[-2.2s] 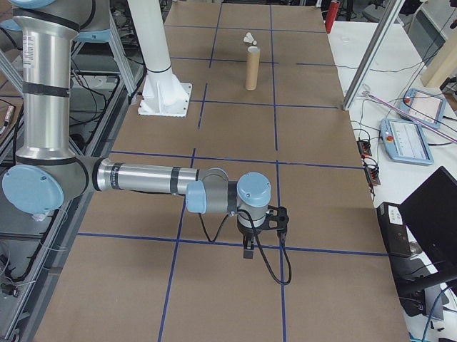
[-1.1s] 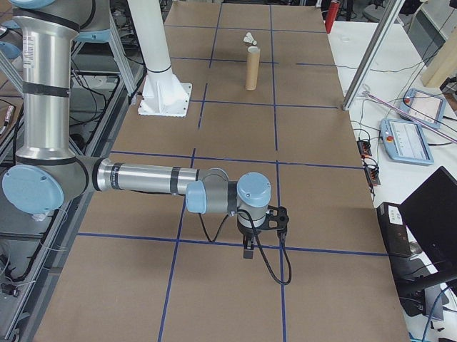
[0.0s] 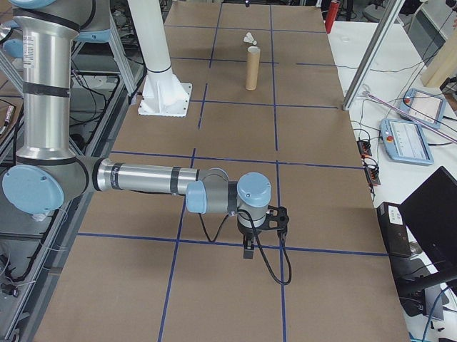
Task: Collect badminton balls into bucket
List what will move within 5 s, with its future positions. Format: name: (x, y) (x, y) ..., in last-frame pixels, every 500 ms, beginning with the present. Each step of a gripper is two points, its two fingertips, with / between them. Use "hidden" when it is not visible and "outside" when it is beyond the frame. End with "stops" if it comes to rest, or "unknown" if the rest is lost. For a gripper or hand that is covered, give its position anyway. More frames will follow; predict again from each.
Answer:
white shuttlecock: (250, 39) (250, 39) (250, 39) (250, 39) (250, 39) (250, 39) (247, 37) (244, 35) (246, 28) (250, 21) (248, 20)
right gripper: (246, 6)/(248, 6) (245, 15)/(249, 13) (243, 22)/(249, 21) (245, 28)/(252, 27) (247, 34)/(254, 32) (249, 36)/(255, 36) (247, 35)/(252, 35) (244, 33)/(248, 32) (247, 26)/(249, 25) (251, 20)/(253, 19) (250, 21)/(250, 19)

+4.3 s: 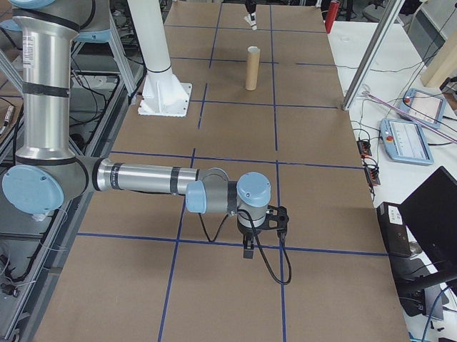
white shuttlecock: (251, 21) (249, 21) (247, 20) (250, 24) (255, 30) (257, 35) (256, 42) (254, 48) stops
right gripper: (252, 20)/(253, 19) (250, 21)/(251, 19) (249, 21)/(249, 19) (251, 26)/(251, 23) (254, 31)/(255, 28) (256, 36)/(257, 34) (254, 41)/(255, 39) (252, 46)/(253, 44) (255, 38)/(257, 36) (259, 28)/(261, 26) (264, 20)/(266, 18)

